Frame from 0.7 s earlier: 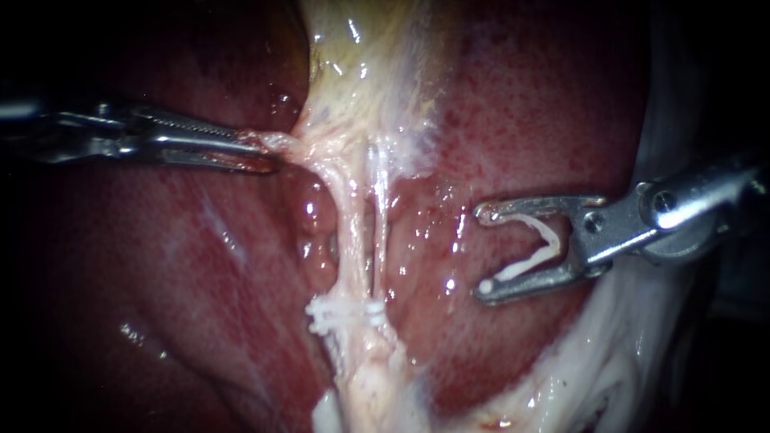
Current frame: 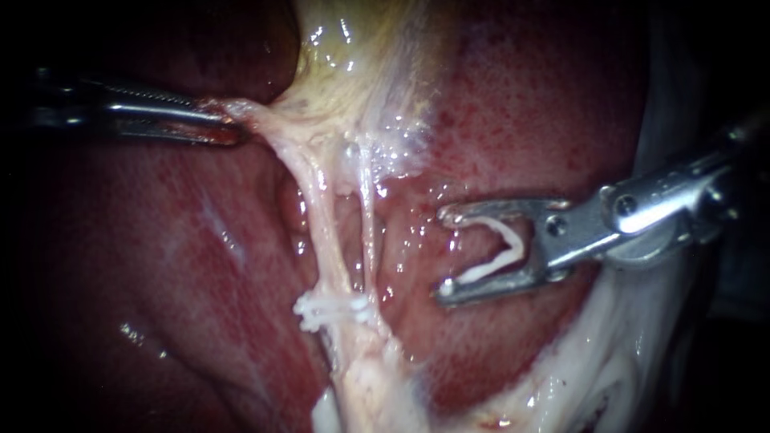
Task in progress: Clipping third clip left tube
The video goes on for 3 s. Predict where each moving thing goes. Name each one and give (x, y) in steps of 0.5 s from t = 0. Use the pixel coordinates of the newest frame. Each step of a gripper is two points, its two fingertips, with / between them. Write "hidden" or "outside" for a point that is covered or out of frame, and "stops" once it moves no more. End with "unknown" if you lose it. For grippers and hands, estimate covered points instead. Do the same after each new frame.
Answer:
white surgical clip: (484, 254) (398, 254) (381, 259) (342, 265) (317, 260) (311, 247) (306, 235)
right gripper: (442, 215)/(439, 296) (363, 224)/(350, 292) (348, 234)/(335, 294) (303, 243)/(294, 297) (273, 243)/(266, 287) (264, 235)/(258, 264) (255, 227)/(250, 242)

